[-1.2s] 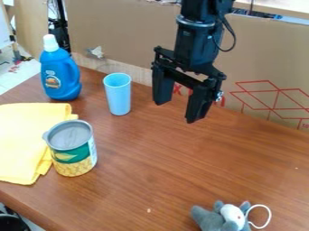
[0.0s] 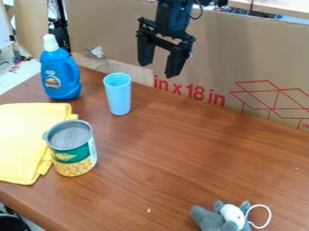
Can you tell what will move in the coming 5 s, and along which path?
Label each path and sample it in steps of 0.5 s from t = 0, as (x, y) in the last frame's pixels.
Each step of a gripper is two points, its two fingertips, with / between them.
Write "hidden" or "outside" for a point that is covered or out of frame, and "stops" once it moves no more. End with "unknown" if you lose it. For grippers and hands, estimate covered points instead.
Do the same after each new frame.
light blue plastic cup: (118, 94) (118, 94) (118, 94) (118, 94) (117, 95) (123, 95) (148, 91) (180, 103) (215, 127) (249, 151) (253, 156)
black robot gripper: (146, 64)/(171, 76) (130, 67)/(154, 78) (119, 76)/(143, 85) (121, 85)/(140, 93) (124, 93)/(136, 98) (130, 98)/(137, 101) (154, 93)/(159, 97) (184, 106)/(189, 111) (217, 131)/(223, 136) (251, 156)/(257, 162) (241, 148)/(258, 159)

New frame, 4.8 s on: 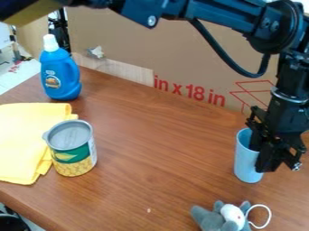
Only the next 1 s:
black robot gripper: (253, 163)/(263, 171) (224, 125)/(249, 142) (154, 85)/(182, 103)

